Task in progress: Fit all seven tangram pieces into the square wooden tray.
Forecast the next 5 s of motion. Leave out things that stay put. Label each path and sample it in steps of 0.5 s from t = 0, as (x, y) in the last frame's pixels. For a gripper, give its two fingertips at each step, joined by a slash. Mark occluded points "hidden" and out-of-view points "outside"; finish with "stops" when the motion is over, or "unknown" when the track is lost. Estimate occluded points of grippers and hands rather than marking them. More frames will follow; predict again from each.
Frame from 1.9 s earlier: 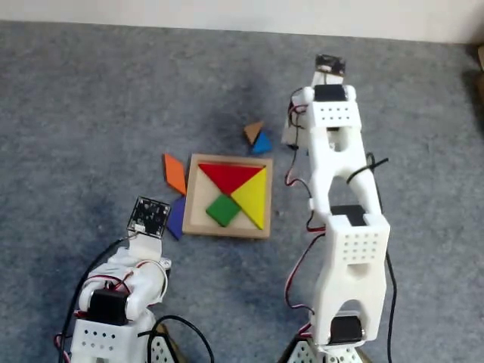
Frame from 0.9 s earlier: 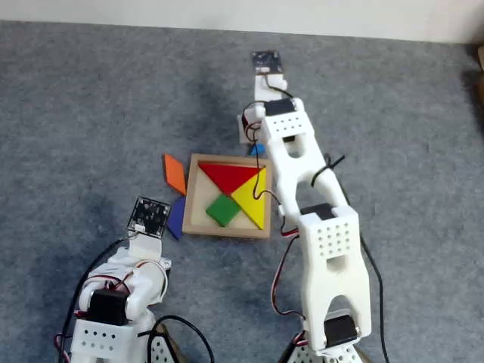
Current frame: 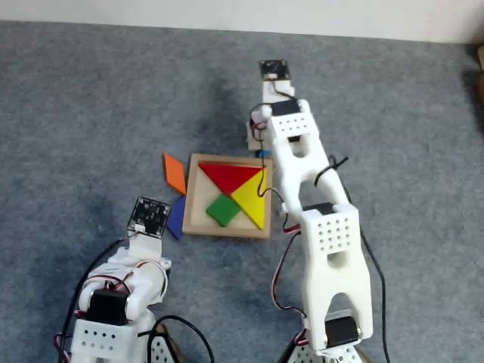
small light blue triangle: (265, 150) (270, 148) (264, 157) (253, 194) (248, 217) (246, 219) (244, 222) stops
right gripper: (261, 150)/(282, 147) (265, 147)/(280, 143) (256, 155)/(270, 148) (245, 195)/(257, 185) (241, 219)/(252, 208) (242, 221)/(253, 208) (244, 216)/(256, 202) (256, 178)/(274, 166) (253, 144)/(279, 136) (250, 150)/(276, 145) (249, 145)/(275, 141)

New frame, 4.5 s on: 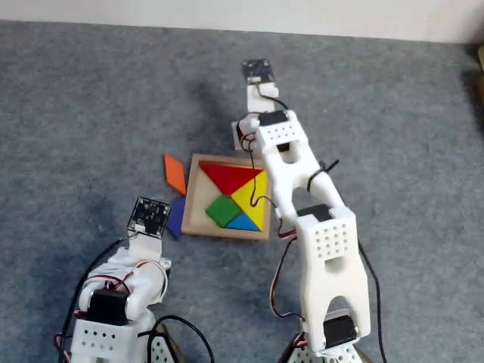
small brown triangle: hidden hidden hidden (253, 117) (253, 117) hidden hidden hidden (262, 111) stops
right gripper: (250, 150)/(276, 145) (249, 145)/(275, 141) (253, 145)/(276, 140) (256, 145)/(276, 139) (259, 147)/(279, 139) (252, 135)/(276, 126) (255, 129)/(280, 121) (268, 134)/(292, 126) (281, 138)/(304, 132) (275, 132)/(297, 126) (268, 126)/(290, 119)

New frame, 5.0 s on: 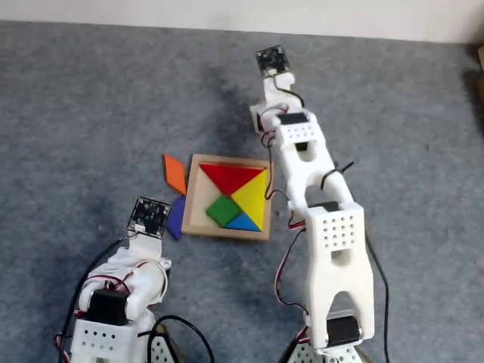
small brown triangle: (262, 111) (262, 113) hidden hidden hidden (283, 157) (282, 156) (287, 159) (297, 164) (301, 175) (306, 200)
right gripper: (268, 126)/(290, 119) (272, 158)/(291, 147) (269, 118)/(292, 110) (269, 122)/(289, 114) (273, 136)/(289, 127) (287, 150)/(300, 142) (286, 149)/(304, 141) (279, 153)/(297, 147) (293, 158)/(307, 152) (298, 164)/(312, 158) (307, 178)/(321, 171)

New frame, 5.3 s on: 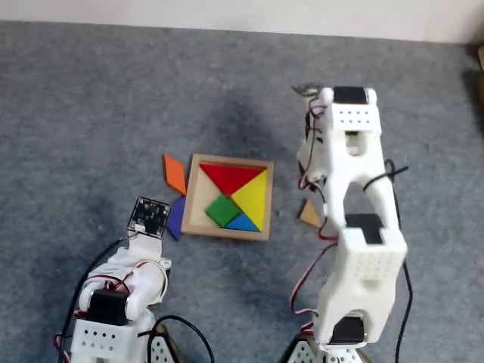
small brown triangle: (309, 215) (311, 216) (312, 217) (312, 216) (312, 216) (306, 204) hidden hidden hidden hidden (233, 192)
right gripper: (312, 186)/(326, 178) (302, 223)/(325, 211) (303, 225)/(324, 212) (301, 224)/(320, 211) (302, 219)/(318, 210) (295, 207)/(311, 197) (267, 199)/(280, 187) (241, 200)/(248, 184) (243, 207)/(245, 191) (239, 200)/(249, 185) (238, 193)/(250, 182)

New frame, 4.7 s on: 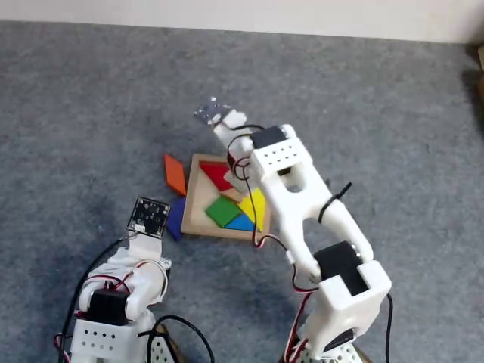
small light blue triangle: (243, 223) (243, 223) (243, 223) (243, 223) (243, 223) (242, 223) (244, 226) (250, 232) stops
small brown triangle: (234, 193) (231, 192) (220, 192) (210, 195) (204, 200) hidden hidden hidden hidden hidden (222, 198)
square wooden tray: (228, 197) (228, 197) (228, 197) (228, 197) (228, 197) (228, 198) (230, 199) (235, 205) stops
large red triangle: (231, 177) (231, 177) (231, 177) hidden hidden hidden hidden (239, 182) hidden (239, 182) (239, 182)
large yellow triangle: (253, 199) (253, 199) (253, 199) (253, 199) (253, 199) hidden hidden (260, 206) hidden hidden hidden
green square: (222, 211) (222, 211) (222, 211) (222, 211) (222, 211) (222, 211) (223, 213) (230, 220) (230, 220) stops
right gripper: (240, 192)/(252, 181) (237, 194)/(249, 183) (226, 193)/(236, 181) (214, 196)/(224, 185) (210, 198)/(219, 188) (213, 201)/(221, 191) (220, 206)/(227, 197) (231, 208)/(237, 200) (227, 211)/(233, 204) (227, 213)/(234, 206) (236, 203)/(243, 196)

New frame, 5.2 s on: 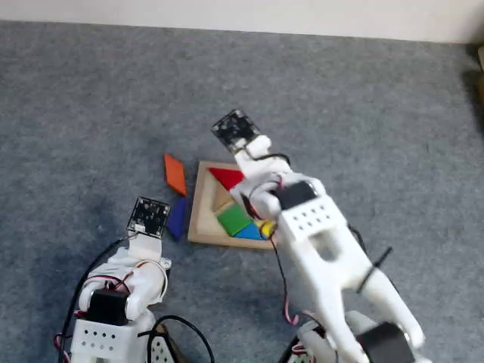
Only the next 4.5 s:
left gripper: (136, 261)/(142, 263) (136, 261)/(142, 263) (136, 261)/(142, 263) (136, 261)/(142, 263) (136, 261)/(142, 263) (134, 255)/(140, 257) (123, 228)/(142, 235) (110, 215)/(160, 231) (129, 209)/(181, 218) (150, 214)/(188, 225)
right gripper: (244, 194)/(250, 188) (266, 196)/(275, 193) (295, 204)/(310, 208) (302, 235)/(312, 236) (305, 256)/(313, 256) stops

